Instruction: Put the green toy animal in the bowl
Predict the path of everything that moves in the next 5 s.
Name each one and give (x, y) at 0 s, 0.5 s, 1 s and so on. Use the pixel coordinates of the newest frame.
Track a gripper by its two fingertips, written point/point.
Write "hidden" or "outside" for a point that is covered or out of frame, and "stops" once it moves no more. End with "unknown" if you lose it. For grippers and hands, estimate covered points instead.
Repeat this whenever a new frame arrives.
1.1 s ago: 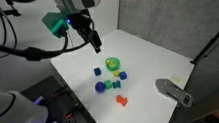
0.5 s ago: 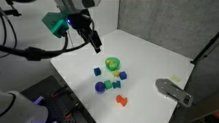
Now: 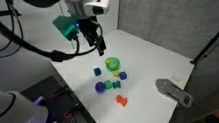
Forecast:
dark green toy animal: (117, 84) (117, 84) (117, 84) (117, 84) (117, 84) (117, 84) (117, 84) (117, 84) (117, 85) (116, 79) (116, 69)
gripper: (101, 56)/(92, 47) (109, 68)/(101, 58) (114, 78)/(107, 68) (115, 88)/(110, 78) (118, 89)/(113, 80) (118, 89)/(113, 80) (119, 88)/(114, 80) (119, 89)/(114, 81) (120, 88)/(115, 82) (120, 86)/(117, 83) (119, 75)/(117, 73)

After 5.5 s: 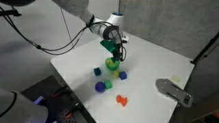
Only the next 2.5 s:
dark green toy animal: (115, 59) (110, 55) (109, 59) (109, 63) stops
gripper: (116, 60)/(114, 59) (112, 56)/(110, 54) (111, 56)/(108, 53) (114, 54)/(109, 49) (118, 50)/(111, 45) (115, 49)/(106, 44)

